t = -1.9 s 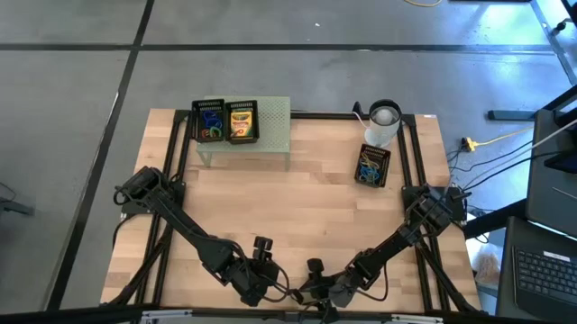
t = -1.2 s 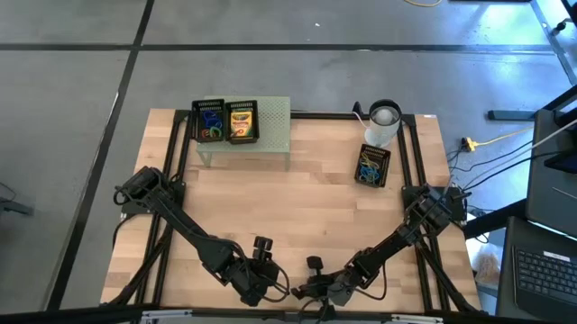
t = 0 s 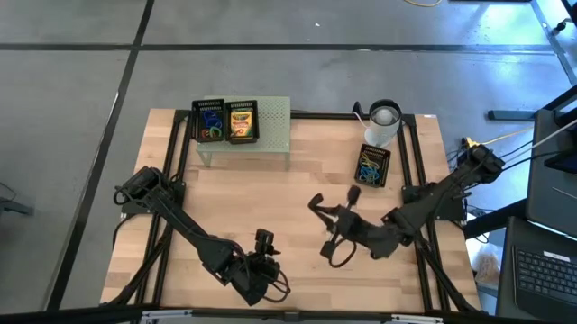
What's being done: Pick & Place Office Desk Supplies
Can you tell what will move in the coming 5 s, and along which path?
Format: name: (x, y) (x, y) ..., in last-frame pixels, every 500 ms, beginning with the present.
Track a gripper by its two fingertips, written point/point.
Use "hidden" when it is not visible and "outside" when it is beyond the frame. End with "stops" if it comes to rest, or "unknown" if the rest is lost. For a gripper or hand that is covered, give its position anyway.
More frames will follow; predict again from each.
robot's left gripper: (280, 253)/(277, 264) (283, 251)/(280, 262) (283, 251)/(280, 262) (283, 251)/(280, 262) (284, 247)/(282, 259) (284, 247)/(282, 258) (285, 243)/(283, 255) (297, 225)/(298, 237) (294, 212)/(297, 224) (277, 199)/(282, 210) (266, 194)/(270, 207)
robot's right gripper: (312, 205)/(312, 205) (305, 195)/(306, 195) (353, 178)/(353, 177) (379, 175)/(380, 175) (373, 173)/(378, 169) (362, 177)/(374, 166) (357, 186)/(365, 174) (360, 192)/(363, 177) (369, 191)/(372, 177) (366, 190)/(368, 177) (363, 182)/(371, 171)

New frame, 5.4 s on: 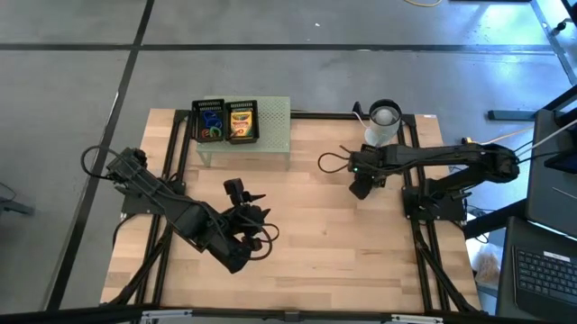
black basket with colorful clips: (372, 166) (372, 166) (365, 170) (354, 176) (317, 194) (299, 199) stops
robot's left gripper: (265, 195)/(269, 208) (265, 195)/(269, 208) (263, 194)/(267, 207) (263, 192)/(266, 205) (262, 188)/(265, 200) (261, 189)/(264, 202) (260, 191)/(264, 203) (260, 194)/(263, 207) (261, 195)/(264, 208) (280, 204)/(281, 216) (295, 213)/(294, 224)
robot's right gripper: (362, 183)/(371, 174) (361, 187)/(369, 178) (366, 184)/(366, 183) (348, 194)/(348, 194) (312, 215)/(312, 215) (297, 220)/(298, 217) (297, 226)/(300, 216) (308, 226)/(307, 213) (328, 217)/(326, 205) (334, 210)/(335, 199) (337, 208)/(338, 198)

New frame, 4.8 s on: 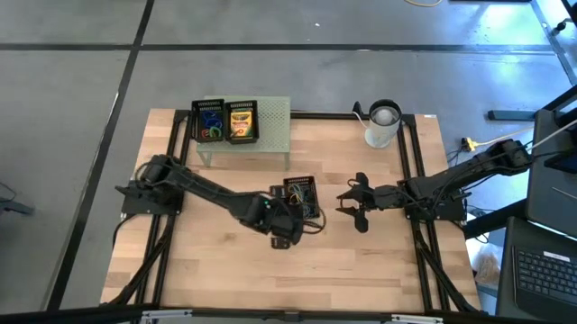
black basket with colorful clips: (301, 198) (301, 198) (301, 198) (303, 197) (309, 195) (314, 193) (314, 179) (307, 153) (298, 136) (299, 140) (289, 138)
robot's left gripper: (290, 208)/(290, 219) (298, 212)/(298, 223) (302, 213)/(302, 224) (299, 216)/(299, 223) (298, 219)/(298, 220) (304, 217)/(304, 217) (305, 204)/(305, 204) (299, 176)/(299, 176) (290, 161)/(290, 161) (289, 162)/(289, 162) (278, 164)/(278, 164)

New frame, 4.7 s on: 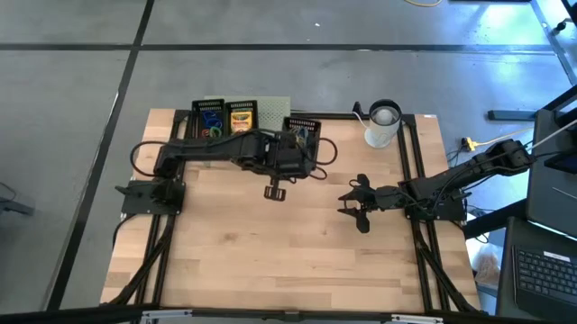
black basket with colorful clips: (300, 142) (281, 136) (280, 128) (277, 122) stops
robot's left gripper: (290, 167)/(290, 167) (273, 161)/(273, 161) (276, 156)/(276, 156) (275, 147)/(275, 147) (272, 144)/(272, 144) (272, 146)/(272, 146) (269, 147)/(269, 147) (269, 145)/(269, 147) (271, 140)/(271, 144) (272, 139)/(271, 144) (252, 140)/(252, 144)

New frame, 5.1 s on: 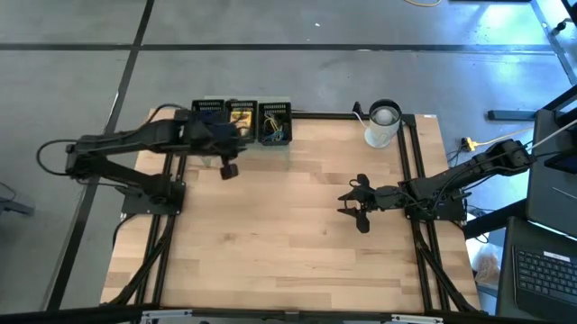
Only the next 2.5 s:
robot's left gripper: (248, 144)/(248, 147) (240, 185)/(239, 186) (235, 184)/(235, 185) stops

